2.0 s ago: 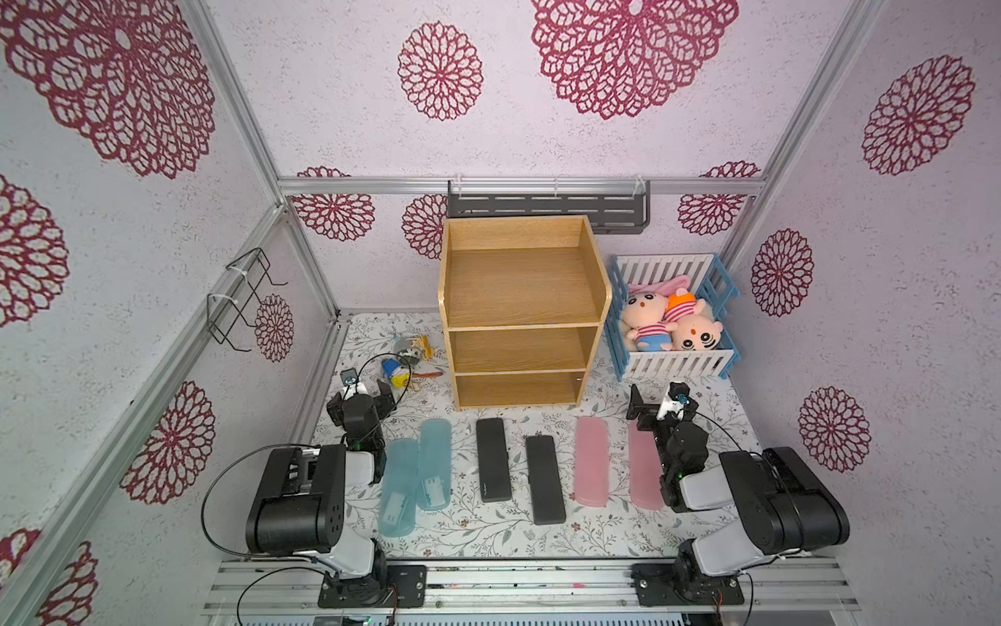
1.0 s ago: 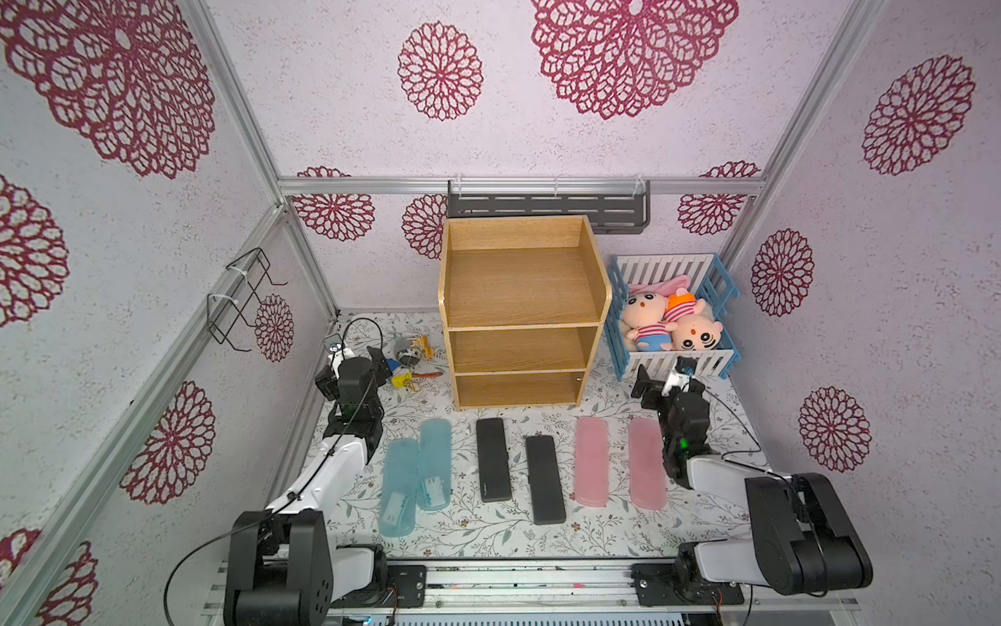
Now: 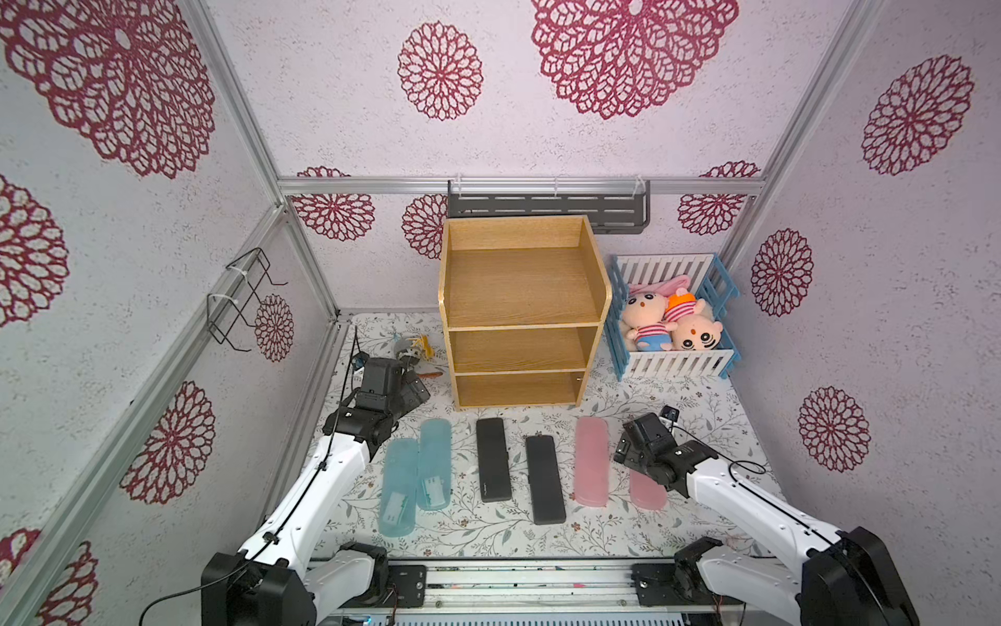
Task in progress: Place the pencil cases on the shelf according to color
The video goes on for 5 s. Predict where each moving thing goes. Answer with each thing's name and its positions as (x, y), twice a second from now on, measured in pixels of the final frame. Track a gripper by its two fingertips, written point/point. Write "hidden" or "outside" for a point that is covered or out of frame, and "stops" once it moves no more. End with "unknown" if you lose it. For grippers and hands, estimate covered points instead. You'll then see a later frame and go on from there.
pink pencil case: (646, 465) (640, 463) (632, 458) (632, 457) (632, 456) (630, 444) (612, 429) (575, 389) (559, 324) (565, 271) (556, 277)
robot's left gripper: (383, 407)/(418, 383) (390, 407)/(425, 384) (387, 408)/(423, 385) (389, 410)/(425, 387) (391, 410)/(427, 387) (394, 411)/(431, 389) (390, 408)/(428, 385) (385, 407)/(424, 383) (380, 385)/(422, 362) (389, 363)/(431, 344) (401, 360)/(442, 343)
robot's right gripper: (625, 448)/(666, 465) (619, 459)/(658, 476) (612, 455)/(651, 471) (612, 467)/(650, 483) (614, 467)/(646, 480) (610, 456)/(642, 469) (592, 448)/(623, 454) (562, 420)/(593, 417) (539, 348)/(574, 346) (547, 292)/(582, 294) (541, 290)/(578, 292)

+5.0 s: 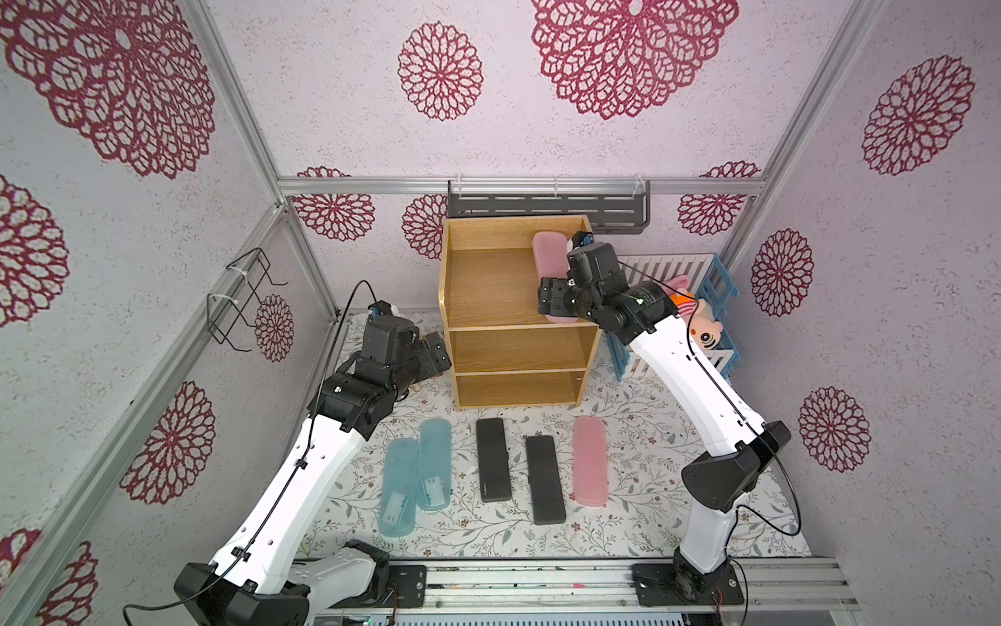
robot's left gripper: (401, 360)/(442, 343) (400, 370)/(441, 353) (397, 376)/(439, 359) (396, 381)/(438, 364) (394, 398)/(434, 380) (399, 442)/(437, 422) (407, 442)/(443, 421) (410, 439)/(446, 419) stops
robot's right gripper: (541, 291)/(578, 293) (537, 278)/(575, 280) (545, 292)/(564, 292) (539, 286)/(567, 286) (536, 328)/(577, 321) (573, 418)/(613, 416) (576, 473)/(618, 475) (574, 485)/(615, 486) stops

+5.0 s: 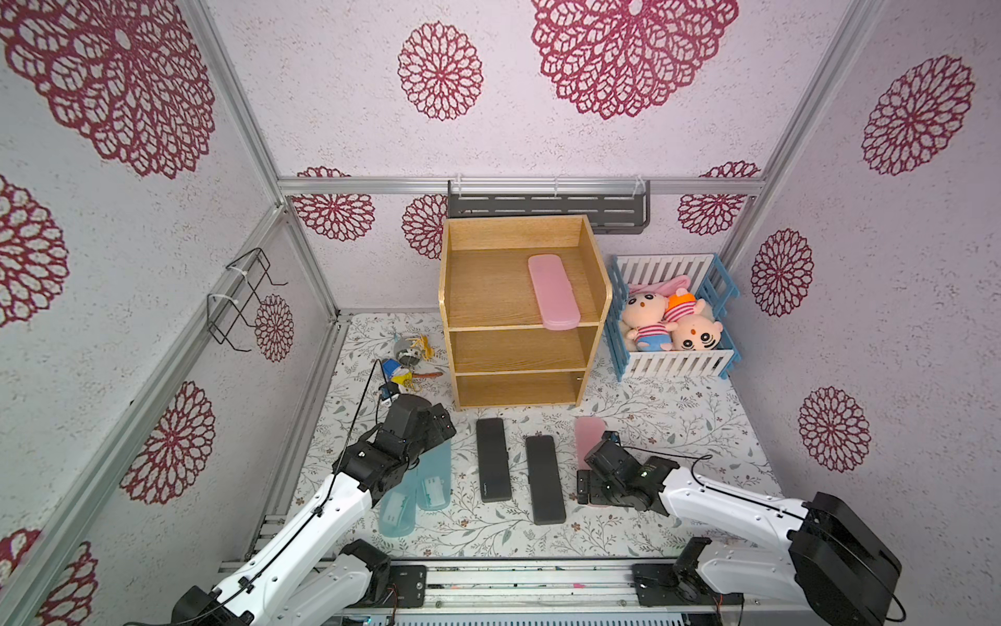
pink pencil case: (591, 460) (591, 460) (591, 460) (591, 460) (588, 443) (558, 418) (536, 383) (509, 315) (498, 274) (493, 281) (494, 290)
robot's left gripper: (412, 434)/(448, 414) (415, 435)/(451, 415) (417, 434)/(453, 414) (418, 434)/(454, 415) (426, 423)/(462, 403) (442, 414)/(480, 396) (436, 411)/(476, 393) (418, 395)/(461, 379) (410, 387)/(453, 372) stops
robot's right gripper: (579, 488)/(619, 490) (575, 487)/(615, 488) (579, 487)/(613, 488) (580, 492)/(614, 491) (574, 478)/(607, 477) (549, 461)/(580, 452) (526, 434)/(558, 421) (497, 350)/(534, 344) (483, 306)/(519, 302) (477, 301)/(518, 298) (485, 276)/(507, 274)

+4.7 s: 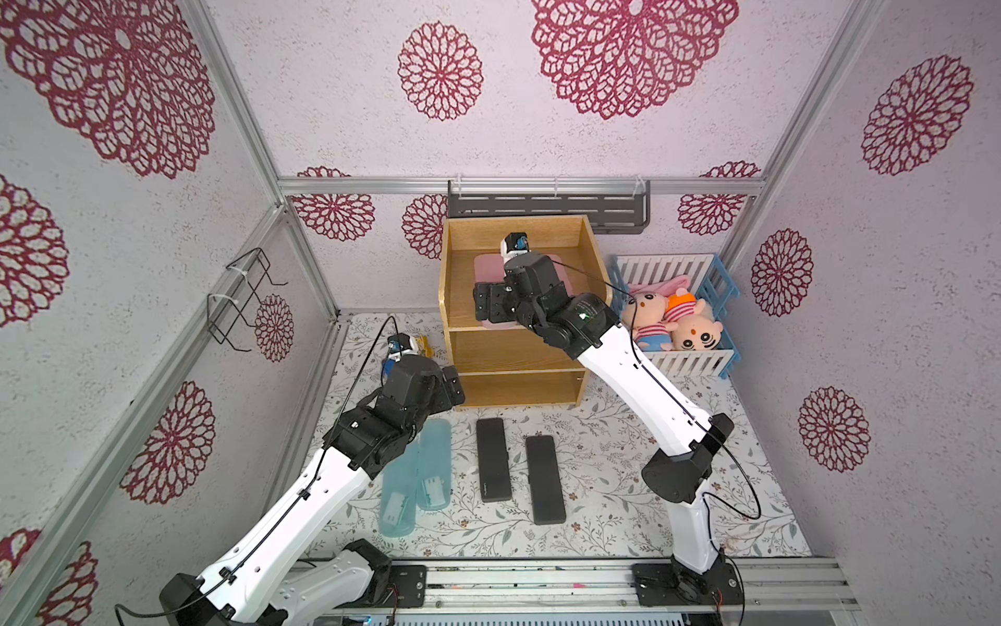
black pencil case: (544, 479) (544, 479) (544, 479) (544, 479) (544, 479) (544, 479) (545, 479) (546, 479) (547, 479) (551, 470) (554, 434)
robot's left gripper: (413, 386)/(455, 373) (413, 388)/(455, 374) (409, 391)/(451, 375) (408, 404)/(450, 390) (412, 433)/(451, 418) stops
robot's right gripper: (476, 291)/(517, 288) (488, 285)/(510, 282) (484, 282)/(527, 273) (550, 399)/(591, 387) (551, 480)/(588, 474) (528, 498)/(566, 487) (535, 500)/(573, 489) (539, 512)/(576, 499) (536, 512)/(571, 500) (549, 512)/(578, 505) (546, 462)/(576, 459)

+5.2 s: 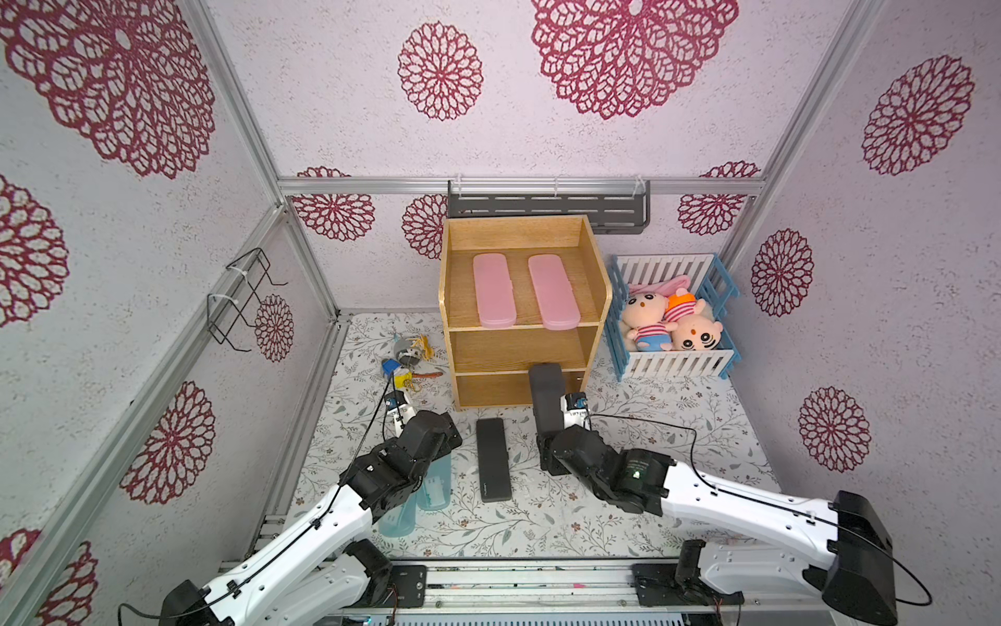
black pencil case: (549, 412) (541, 360) (538, 351) (538, 351) (538, 350) (538, 340) stops
robot's left gripper: (413, 439)/(451, 420) (418, 439)/(456, 421) (420, 438)/(458, 422) (420, 437)/(458, 421) (420, 437)/(458, 421) (417, 439)/(456, 422) (404, 444)/(442, 424) (392, 452)/(428, 427) (397, 455)/(432, 431) stops
robot's right gripper: (539, 438)/(570, 435) (529, 385)/(559, 384) (520, 376)/(560, 374) (538, 389)/(577, 387) (538, 403)/(558, 402) (534, 382)/(559, 383) (511, 451)/(547, 445) (476, 476)/(513, 465) (500, 482)/(538, 468) (473, 490)/(510, 475) (497, 494)/(535, 479)

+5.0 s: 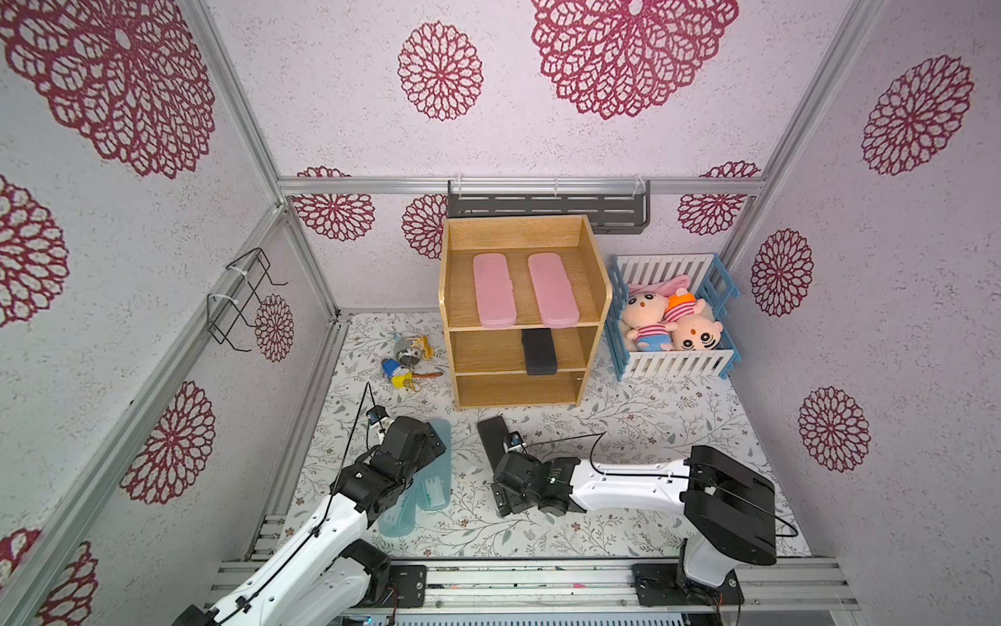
black pencil case: (502, 455) (502, 455) (508, 446) (502, 403) (488, 356) (489, 352) (490, 351) (488, 344) stops
robot's left gripper: (400, 456)/(434, 432) (400, 456)/(435, 433) (400, 454)/(434, 430) (397, 452)/(432, 428) (397, 452)/(432, 429) (398, 449)/(433, 426) (399, 452)/(435, 430) (404, 455)/(440, 433) (408, 466)/(443, 444) (414, 467)/(449, 447) (420, 459)/(455, 440)
robot's right gripper: (498, 494)/(536, 479) (492, 493)/(526, 478) (505, 486)/(532, 474) (488, 437)/(518, 429) (468, 388)/(506, 382) (479, 393)/(521, 386) (487, 411)/(501, 407) (483, 382)/(498, 379) (485, 424)/(512, 415) (486, 448)/(519, 435) (491, 452)/(525, 439)

